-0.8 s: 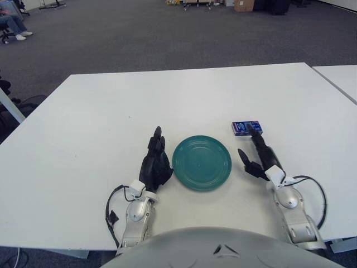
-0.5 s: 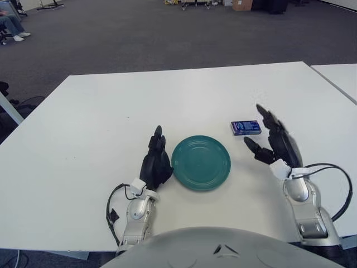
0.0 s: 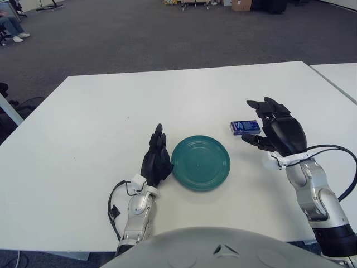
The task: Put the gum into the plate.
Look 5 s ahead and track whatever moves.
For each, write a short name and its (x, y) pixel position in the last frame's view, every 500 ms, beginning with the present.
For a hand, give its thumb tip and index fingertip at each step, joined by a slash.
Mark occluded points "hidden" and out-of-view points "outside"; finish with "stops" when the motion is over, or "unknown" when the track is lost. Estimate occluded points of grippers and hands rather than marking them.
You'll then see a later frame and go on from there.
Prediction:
blue gum pack: (246, 128) (246, 128) (246, 128) (246, 128) (247, 127) (249, 125) (250, 123) (249, 123) (242, 122) (229, 121) (214, 140)
right robot hand: (242, 136)/(247, 102) (239, 136)/(239, 108) (237, 136)/(237, 112) (236, 137)/(235, 115) (236, 136)/(235, 117) (238, 134)/(237, 115) (240, 132)/(239, 113) (239, 134)/(237, 114) (233, 134)/(227, 114) (223, 135)/(213, 115) (211, 155)/(197, 135)

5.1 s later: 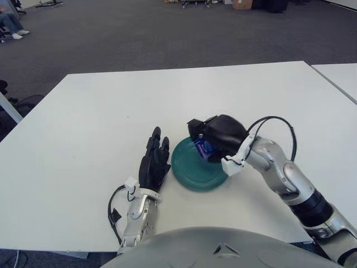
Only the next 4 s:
blue gum pack: (210, 145) (203, 154) stops
left robot hand: (166, 137)/(158, 127) (167, 137)/(160, 127) (161, 137)/(155, 126) (158, 136)/(153, 126) (158, 136)/(153, 126) (161, 135)/(156, 125) (160, 132)/(156, 122) (162, 134)/(156, 124) (163, 136)/(157, 126)
right robot hand: (209, 160)/(193, 139) (204, 167)/(186, 149) (202, 167)/(186, 145) (200, 166)/(183, 138) (198, 164)/(182, 125) (213, 135)/(212, 107) (241, 128)/(243, 117) (245, 129)/(246, 117) (248, 129)/(249, 118)

